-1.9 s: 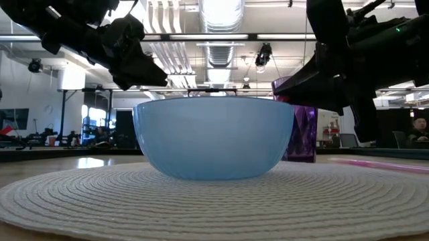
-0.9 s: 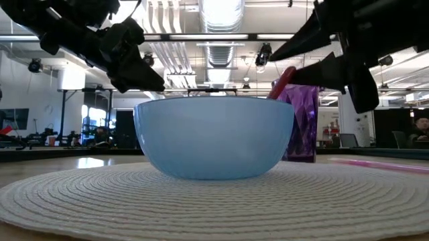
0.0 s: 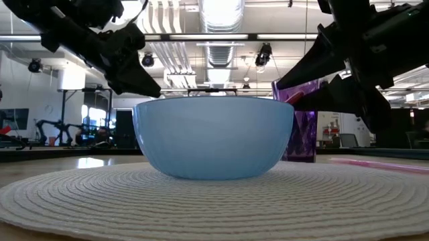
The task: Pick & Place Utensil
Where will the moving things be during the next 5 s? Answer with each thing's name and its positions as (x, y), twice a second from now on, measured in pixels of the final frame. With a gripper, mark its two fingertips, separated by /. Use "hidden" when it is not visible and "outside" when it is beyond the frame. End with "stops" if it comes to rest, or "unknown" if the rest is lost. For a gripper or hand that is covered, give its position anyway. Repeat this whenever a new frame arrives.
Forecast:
robot's left gripper: (158, 93)/(159, 89) (157, 90)/(158, 86) (152, 93)/(155, 88) (155, 94)/(162, 88) (173, 67)/(182, 60) (165, 91)/(177, 87) (159, 126)/(173, 125) (166, 139)/(181, 139) (169, 139)/(184, 137) (166, 137)/(181, 136) (168, 141)/(183, 140)
robot's right gripper: (278, 87)/(288, 104) (284, 77)/(293, 95) (301, 65)/(308, 83) outside/(315, 12) outside outside outside outside outside stops

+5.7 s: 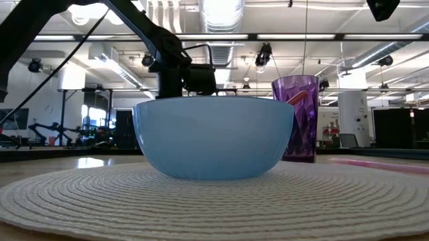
gold spoon with green handle: hidden hidden hidden (161, 152) hidden (165, 88) (171, 79) (182, 64) (193, 49) (201, 42) (204, 40)
robot's left gripper: (160, 156)/(174, 158) (162, 157)/(164, 157) (162, 158)/(162, 158) (161, 152)/(161, 152) (162, 132)/(162, 132) (168, 93)/(168, 93) (179, 68)/(179, 68) (190, 51)/(190, 51) (195, 36)/(195, 36) (205, 43)/(205, 43) (207, 39)/(207, 39)
robot's right gripper: outside outside outside outside outside outside outside outside outside outside outside/(291, 4)

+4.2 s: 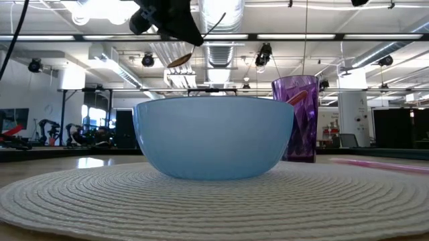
gold spoon with green handle: (197, 43) (203, 42) (204, 39) (202, 35) (200, 32) (200, 33) (200, 36) (200, 36) (201, 35) (202, 33) (204, 23)
robot's left gripper: (199, 41)/(199, 41) (207, 40)/(207, 40) (207, 38)/(207, 38) (207, 32)/(207, 32) (206, 27)/(206, 27) (205, 28)/(205, 28) (204, 26)/(204, 27) (206, 26)/(206, 26) (205, 25)/(205, 25) (206, 25)/(206, 25) (208, 18)/(211, 17)
robot's right gripper: outside outside outside/(285, 9) (263, 0)/(271, 15) outside/(243, 6) outside outside/(233, 4) outside outside outside outside

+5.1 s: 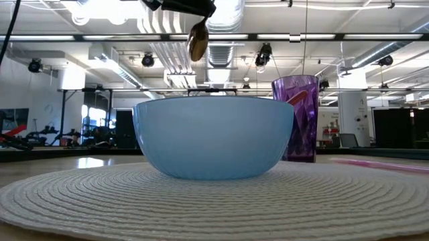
gold spoon with green handle: (204, 21) (232, 3) (252, 2) (272, 2) (301, 2) (313, 15) (291, 44) (274, 69) (269, 89) (269, 102) (273, 107)
robot's left gripper: (208, 14)/(211, 12) outside outside outside stops
robot's right gripper: outside outside outside outside outside outside outside (310, 18)/(309, 18) (302, 25)/(302, 25) (296, 51)/(296, 51) (304, 60)/(304, 60)

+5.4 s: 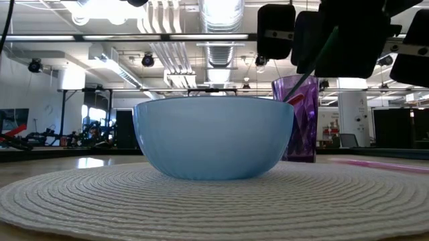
gold spoon with green handle: (276, 110) (279, 112) (273, 119) (265, 128) (261, 131) stops
robot's left gripper: outside outside outside outside (182, 20)/(183, 14) (182, 24)/(180, 17) (170, 34)/(165, 28) (158, 30)/(149, 24) (141, 36)/(132, 30) (139, 33)/(129, 27) (138, 35)/(128, 29)
robot's right gripper: (314, 69)/(302, 67) (320, 68)/(293, 64) (336, 64)/(294, 62) (366, 14)/(322, 23) outside/(314, 13) (370, 20)/(354, 41) outside outside/(381, 1) (399, 43)/(407, 52) (417, 96)/outside (419, 135)/outside

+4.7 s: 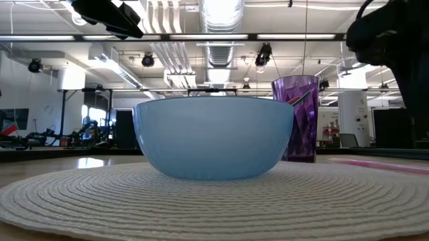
pink straw: (383, 165) (383, 165) (383, 165) (383, 165) (381, 165) (379, 165) (381, 156) (392, 126) (395, 99) (384, 73) (352, 45)
robot's left gripper: (138, 34)/(128, 28) (138, 35)/(128, 29) (138, 35)/(128, 29) (138, 35)/(128, 29) (138, 35)/(128, 29) (138, 35)/(128, 29) (137, 36)/(127, 30) (136, 37)/(125, 32) (136, 37)/(126, 31) (152, 16)/(143, 9) outside
robot's right gripper: (416, 115)/outside (424, 146)/outside outside outside outside outside outside outside outside (415, 78)/(415, 78) (368, 58)/(368, 58)

